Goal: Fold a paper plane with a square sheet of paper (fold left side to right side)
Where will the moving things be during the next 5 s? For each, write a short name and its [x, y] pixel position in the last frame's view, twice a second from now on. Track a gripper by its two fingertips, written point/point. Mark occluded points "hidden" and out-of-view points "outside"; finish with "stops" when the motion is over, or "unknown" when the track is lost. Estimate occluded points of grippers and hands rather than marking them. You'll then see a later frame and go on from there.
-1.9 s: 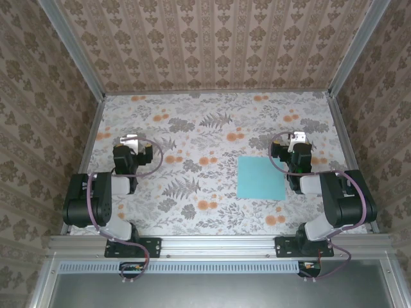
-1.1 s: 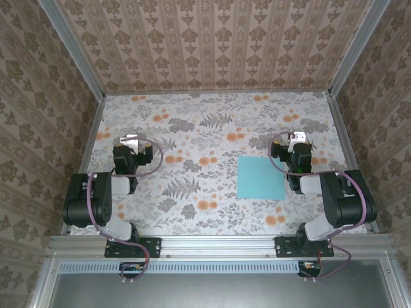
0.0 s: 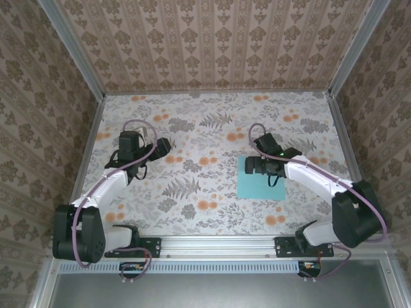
turquoise square paper: [261, 178] [252, 175] [242, 172] [232, 169] [232, 169] [231, 168] [231, 168] [228, 158] [226, 145] [223, 133] [222, 141]
robot's left gripper: [148, 149]/[165, 141] [148, 150]/[166, 141] [149, 148]/[167, 139] [189, 150]/[199, 144] [216, 171]/[221, 169] [216, 177]/[219, 175] [216, 177]/[219, 175] [215, 173]/[219, 171] [188, 137]/[197, 132] [200, 127]/[204, 128] [207, 127]/[207, 127]
robot's right gripper: [250, 166]/[272, 167] [241, 180]/[261, 178] [221, 172]/[241, 171] [220, 162]/[241, 162] [235, 157]/[256, 158] [234, 158]/[255, 159] [228, 165]/[248, 165] [230, 169]/[239, 169] [229, 151]/[235, 151] [222, 136]/[225, 134] [223, 135]/[227, 133]

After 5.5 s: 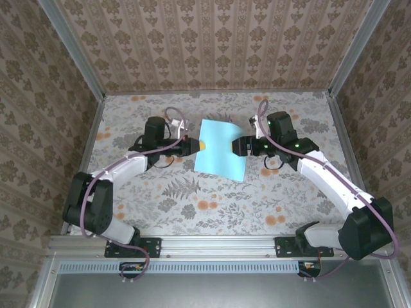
turquoise square paper: [222, 150] [215, 168] [212, 174] [216, 175] [219, 174] [221, 174] [221, 174] stops
robot's left gripper: [205, 145]/[205, 145] [199, 165]/[199, 165] [196, 169]/[196, 169] [202, 166]/[205, 164] [215, 167]/[224, 164] [218, 168]/[221, 166] [217, 168]/[221, 167] [210, 169]/[220, 167] [213, 174]/[221, 173] stops
robot's right gripper: [232, 145]/[245, 143] [236, 159]/[242, 160] [231, 169]/[232, 170] [230, 171]/[231, 171] [230, 171]/[232, 171] [225, 163]/[230, 165] [222, 168]/[223, 168] [228, 173]/[229, 173] [228, 173]/[231, 174] [236, 164]/[246, 166] [241, 164]/[252, 167]

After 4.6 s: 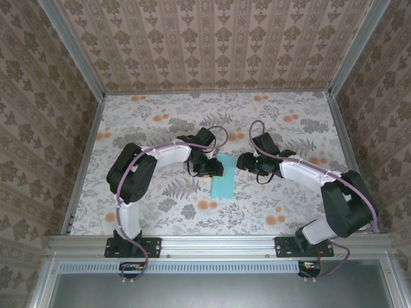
robot's right gripper: [239, 163]/[249, 166] [241, 164]/[252, 167] [239, 165]/[249, 168] [238, 166]/[248, 169] [240, 165]/[249, 167] [239, 165]/[249, 167] [240, 165]/[250, 167] [240, 165]/[250, 168] [240, 165]/[250, 168] [239, 166]/[245, 168] [237, 170]/[242, 171]

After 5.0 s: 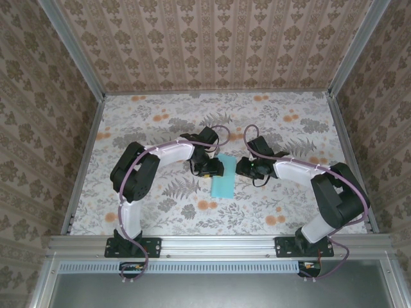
robot's right gripper: [237, 170]/[242, 171] [240, 168]/[245, 169] [240, 168]/[246, 169] [244, 166]/[253, 168] [246, 164]/[258, 169] [246, 164]/[258, 168] [240, 167]/[250, 170] [233, 170]/[241, 173] stops

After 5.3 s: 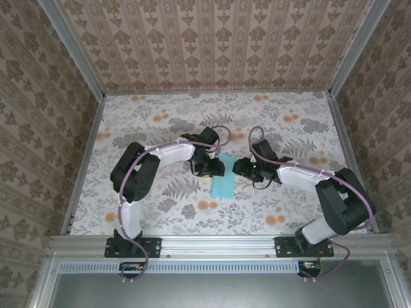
robot's left gripper: [213, 175]/[223, 174] [213, 175]/[223, 174] [213, 175]/[223, 174] [213, 175]/[223, 174] [213, 174]/[223, 174] [208, 153]/[216, 151] [225, 172]/[229, 171] [217, 179]/[220, 179] [210, 178]/[212, 177] [220, 170]/[223, 169] [221, 177]/[223, 176]
robot's right gripper: [233, 169]/[242, 173] [233, 169]/[242, 173] [231, 172]/[238, 175] [228, 173]/[233, 175] stops

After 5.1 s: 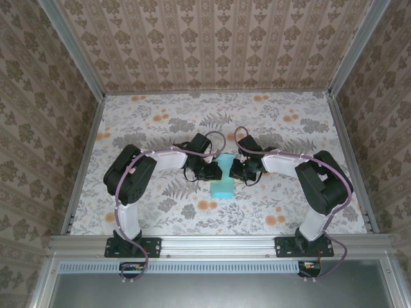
robot's left gripper: [220, 178]/[223, 177] [220, 178]/[222, 178] [220, 178]/[222, 178] [216, 189]/[219, 189] [212, 199]/[214, 199] [219, 177]/[222, 177] [218, 185]/[221, 184] [218, 185]/[221, 185] [219, 185]/[222, 185] [219, 184]/[223, 183] [222, 177]/[225, 176]
robot's right gripper: [230, 176]/[233, 176] [224, 167]/[226, 168] [220, 167]/[222, 168] [221, 167]/[222, 168] [221, 167]/[223, 168] [221, 167]/[223, 168] [220, 167]/[223, 167] [222, 158]/[225, 159] [228, 184]/[228, 185] [227, 191]/[228, 191] [227, 191]/[228, 191]

